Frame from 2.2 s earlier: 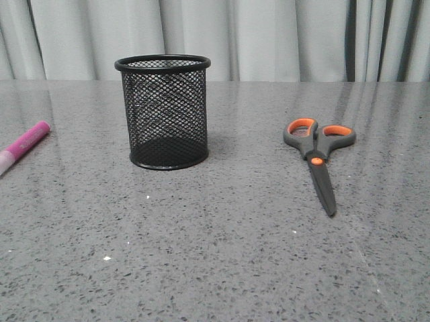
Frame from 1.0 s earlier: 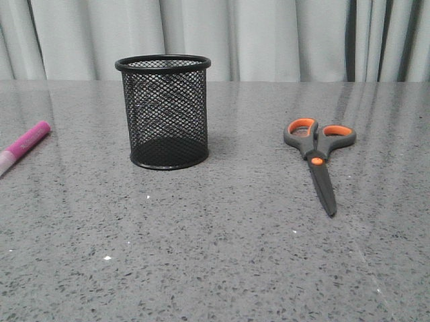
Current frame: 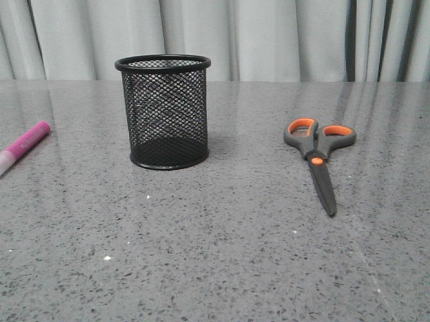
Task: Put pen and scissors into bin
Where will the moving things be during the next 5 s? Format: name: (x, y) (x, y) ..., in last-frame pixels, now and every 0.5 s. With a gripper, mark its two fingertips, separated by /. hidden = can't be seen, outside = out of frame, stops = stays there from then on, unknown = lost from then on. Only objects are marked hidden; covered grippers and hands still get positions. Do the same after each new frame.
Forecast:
robot's left gripper: outside outside outside outside outside outside outside/(24, 70) (3, 117)/(33, 107) (19, 137)/(49, 132) (28, 162)/(58, 162) (48, 165)/(57, 165)

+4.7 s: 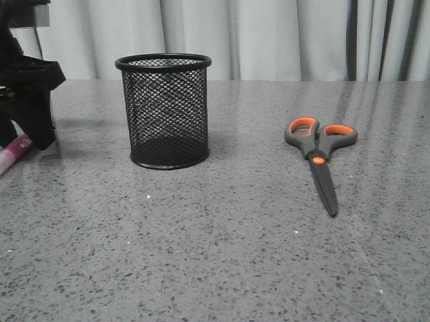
pink pen: (22, 146) (30, 144) (24, 3) (165, 3) (179, 33) (189, 60) (183, 74) (176, 88) (173, 94) stops
robot's left gripper: (33, 166)/(63, 166) (55, 164)/(62, 164) (69, 11)/(77, 10) outside (216, 42)/(224, 41) (215, 66)/(227, 67) (180, 9)/(216, 5) outside outside outside outside

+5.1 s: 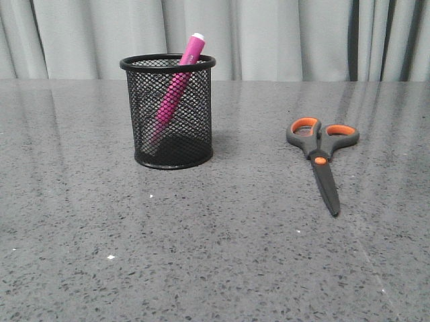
grey and orange scissors: (320, 154) (320, 154) (320, 154) (320, 154) (320, 154) (320, 154) (320, 152) (307, 118) (268, 42) (203, 3) (166, 7)
robot's right gripper: outside outside (340, 69)/(379, 74) (308, 120)/(347, 118) (314, 142)/(355, 140) (299, 148)/(338, 148) (306, 153)/(335, 151) (311, 135)/(329, 134) outside outside outside

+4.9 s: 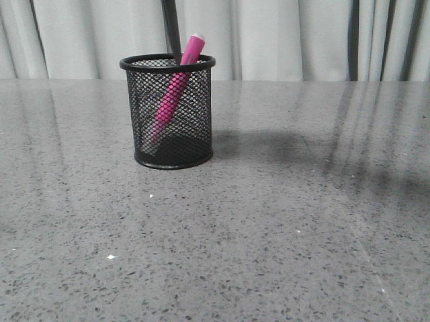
grey and orange scissors: (169, 5) (157, 13) (169, 46) (169, 51) (160, 58) (147, 65) stops
robot's right gripper: outside outside (156, 27)/(172, 28) (155, 39)/(171, 40) (152, 37)/(169, 38) (136, 15)/(171, 19) outside outside stops

